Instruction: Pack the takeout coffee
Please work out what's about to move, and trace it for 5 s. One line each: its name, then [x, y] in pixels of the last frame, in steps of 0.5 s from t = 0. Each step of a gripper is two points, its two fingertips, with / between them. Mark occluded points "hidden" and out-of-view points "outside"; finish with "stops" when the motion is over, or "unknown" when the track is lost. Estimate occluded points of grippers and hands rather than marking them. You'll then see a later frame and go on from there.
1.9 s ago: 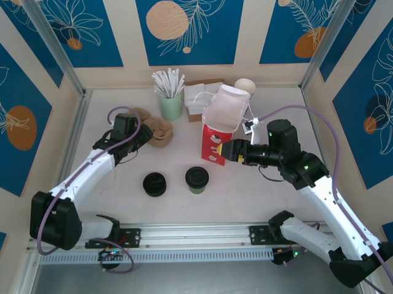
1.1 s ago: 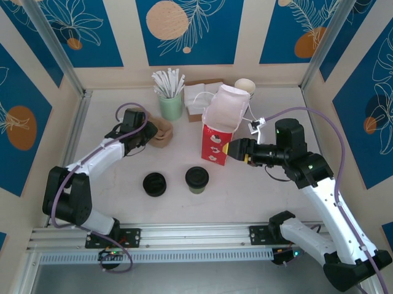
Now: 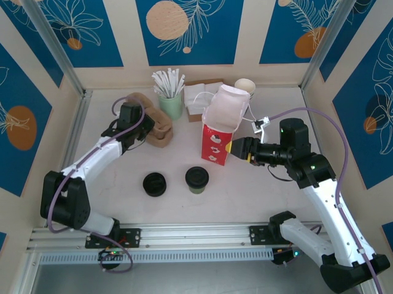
brown pulp cup carrier: [149, 117] [142, 95] [171, 89] [183, 94] [195, 99] [195, 100] [196, 108] [188, 133] [188, 137] stops
robot's left gripper: [150, 123]/[151, 122] [141, 109]/[141, 109] [162, 108]/[162, 108] [174, 115]/[174, 116] [180, 116]/[180, 117] [178, 114]/[182, 118] [172, 107]/[179, 120] [181, 119]/[187, 137] [185, 130]/[189, 147] [184, 130]/[188, 144] [186, 132]/[189, 143]
robot's right gripper: [227, 147]/[234, 151] [228, 142]/[234, 144] [220, 121]/[224, 121] [213, 120]/[216, 118] [210, 122]/[212, 119] [212, 120]/[212, 120] [210, 126]/[210, 126] [201, 145]/[201, 145] [201, 148]/[201, 148] stops

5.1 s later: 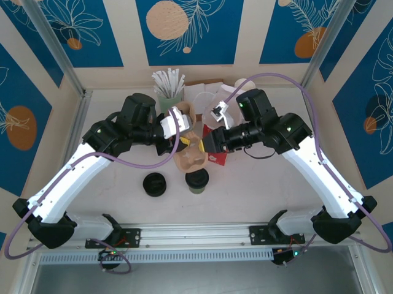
brown pulp cup carrier: [189, 137] [190, 133] [192, 131] [195, 129] [201, 128] [208, 127] [225, 134] [231, 139] [231, 143] [230, 145] [229, 146]
red paper bag: [222, 124] [222, 124] [222, 124] [222, 124] [225, 124] [230, 126] [237, 139] [234, 147] [234, 148] [233, 151] [234, 152]
robot's left gripper: [186, 131]/[189, 142] [186, 127]/[190, 138] [189, 125]/[193, 135] [192, 125]/[196, 135] [196, 122]/[201, 131] [205, 121]/[209, 130] [223, 127]/[226, 136] [233, 139]/[234, 147] [231, 144]/[233, 151] [230, 144]/[233, 151] [229, 147]/[231, 153]
robot's right gripper: [200, 148]/[205, 147] [236, 119]/[246, 123] [238, 112]/[250, 116] [242, 112]/[245, 113] [241, 113]/[247, 115] [248, 115]/[248, 115] [254, 130]/[254, 130] [250, 138]/[250, 137] [250, 138]/[251, 138] [249, 141]/[249, 141] [247, 145]/[247, 145]

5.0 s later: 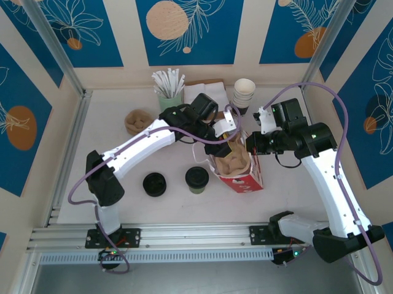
brown pulp cup carrier: [229, 146] [230, 145] [233, 142] [235, 141] [237, 138] [238, 139] [239, 138] [239, 140] [237, 141] stops
red paper bag: [234, 152] [235, 151] [238, 151] [239, 150] [241, 146] [241, 146] [242, 145] [242, 147] [241, 150] stops
robot's left gripper: [229, 147]/[231, 153] [229, 145]/[231, 151] [232, 145]/[234, 151] [233, 143]/[236, 148] [231, 139]/[236, 144] [231, 140]/[236, 144] [232, 139]/[237, 143] [234, 139]/[239, 145] [234, 141]/[238, 147] [234, 144]/[238, 151] [236, 144]/[239, 151]
robot's right gripper: [247, 145]/[247, 145] [249, 145]/[250, 145] [255, 142]/[255, 142] [258, 139]/[266, 141] [258, 161]/[265, 164] [253, 156]/[258, 160] [256, 159]/[256, 159] [253, 162]/[253, 163] [252, 160]/[252, 160] [249, 159]/[252, 162] [262, 150]/[270, 155]

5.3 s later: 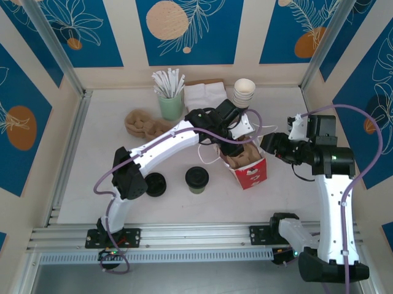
brown pulp cup carrier: [238, 144] [239, 144] [240, 145] [241, 146] [242, 147] [244, 149] [245, 150] [245, 152] [245, 153] [243, 155] [241, 157]
robot's left gripper: [237, 145]/[240, 152] [239, 145]/[242, 151] [239, 147]/[243, 153] [240, 148]/[244, 155] [242, 151]/[246, 157] [244, 152]/[247, 158] [243, 155]/[247, 161] [243, 157]/[246, 163] [242, 156]/[246, 165] [241, 152]/[248, 165] [247, 134]/[256, 149]
robot's right gripper: [262, 142]/[271, 147] [256, 136]/[266, 141] [261, 139]/[264, 140] [263, 142]/[265, 143] [267, 145]/[268, 146] [271, 145]/[272, 145] stops

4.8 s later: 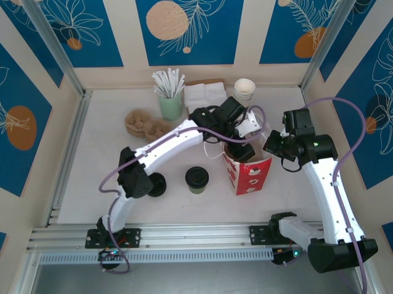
brown pulp cup carrier: [242, 156] [240, 159] [239, 159] [239, 159] [239, 159] [239, 157] [239, 153] [239, 154] [237, 161] [239, 164] [239, 167]
robot's left gripper: [245, 141]/[252, 156] [246, 127]/[256, 141] [227, 113]/[241, 128] [202, 125]/[216, 141] [190, 130]/[205, 147] [188, 128]/[204, 144] [172, 116]/[193, 131] [162, 108]/[186, 115] [169, 123]/[191, 129] [174, 147]/[197, 156] [176, 161]/[198, 170]
robot's right gripper: [271, 145]/[271, 145] [267, 145]/[269, 146] [265, 147]/[276, 153] [275, 143]/[285, 147] [264, 117]/[277, 120] [258, 124]/[268, 125] [259, 124]/[260, 124] [259, 125]/[260, 125] [260, 130]/[261, 131] [266, 131]/[266, 131] [265, 133]/[266, 133]

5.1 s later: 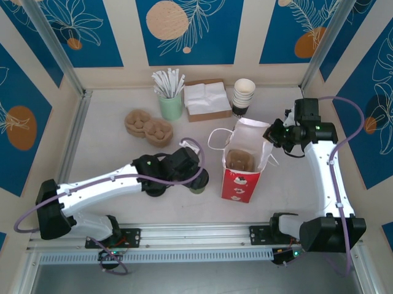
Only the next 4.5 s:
green coffee cup with black lid: [196, 180] [196, 180] [196, 180] [196, 180] [196, 180] [197, 180] [197, 180] [197, 180] [198, 175] [197, 147]
robot's left gripper: [180, 164]/[201, 175] [185, 171]/[205, 183] [189, 170]/[207, 180] [189, 171]/[207, 180] [187, 172]/[206, 181] [187, 173]/[205, 182] [189, 175]/[205, 182] [190, 175]/[204, 182] [190, 172]/[204, 180] [186, 142]/[203, 150]
robot's right gripper: [266, 136]/[266, 137] [268, 138]/[269, 139] [272, 137]/[272, 138] [273, 137]/[273, 137] [273, 137]/[273, 137] [273, 137]/[273, 138] [273, 137]/[274, 138] [274, 137]/[274, 138] [272, 136]/[273, 137] [269, 135]/[269, 136]

